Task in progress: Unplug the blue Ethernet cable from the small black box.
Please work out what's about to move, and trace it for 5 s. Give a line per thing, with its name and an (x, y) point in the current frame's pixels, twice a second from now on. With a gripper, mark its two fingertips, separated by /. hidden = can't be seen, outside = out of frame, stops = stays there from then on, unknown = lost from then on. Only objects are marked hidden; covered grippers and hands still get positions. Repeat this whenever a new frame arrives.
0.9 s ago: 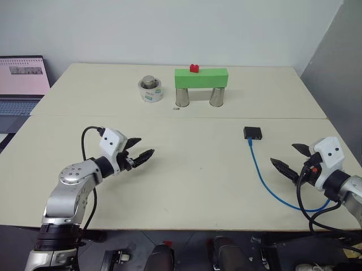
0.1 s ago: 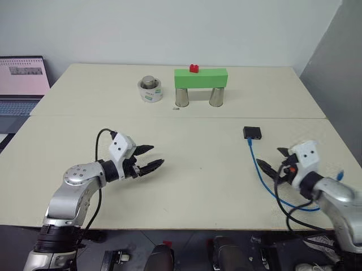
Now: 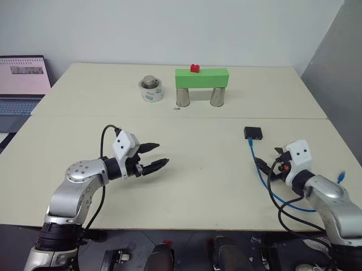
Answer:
small black box: (252, 133) (252, 133) (247, 132) (216, 140) (186, 148) (175, 152) (179, 153) (182, 155) (183, 156) stops
blue Ethernet cable: (291, 187) (291, 187) (289, 186) (278, 180) (266, 175) (262, 174) (264, 175) (267, 177) (266, 178) (266, 179) (269, 180)
left gripper: (159, 145)/(169, 159) (167, 139)/(176, 155) (166, 141)/(175, 156) (171, 145)/(178, 156) (177, 149)/(180, 156) (180, 151)/(181, 157) (183, 152)/(184, 159) (187, 153)/(187, 162) (187, 154)/(187, 162) (187, 155)/(187, 164) (186, 157)/(186, 165)
right gripper: (274, 148)/(254, 157) (252, 138)/(240, 143) (249, 139)/(245, 141) (225, 143)/(223, 147) (200, 148)/(200, 152) (191, 150)/(191, 156) (194, 150)/(192, 159) (197, 150)/(193, 163) (194, 156)/(190, 169) (193, 161)/(192, 166) (198, 163)/(197, 166)

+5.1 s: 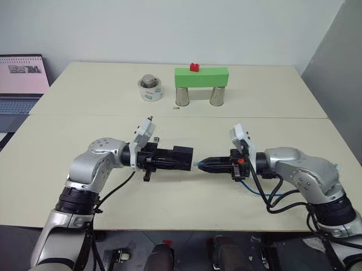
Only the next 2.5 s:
small black box: (182, 159) (174, 160) (167, 145) (155, 140) (143, 136) (134, 132)
blue Ethernet cable: (269, 181) (281, 168) (288, 171) stops
left gripper: (186, 157)/(186, 165) (179, 158)/(178, 166) (171, 143)/(173, 150) (152, 147)/(158, 153) (134, 150)/(144, 156) (117, 148)/(130, 155)
right gripper: (199, 163)/(198, 167) (235, 123)/(234, 125) (241, 119)/(228, 130) (234, 128)/(222, 141) (226, 136)/(215, 151) (232, 142)/(221, 158)

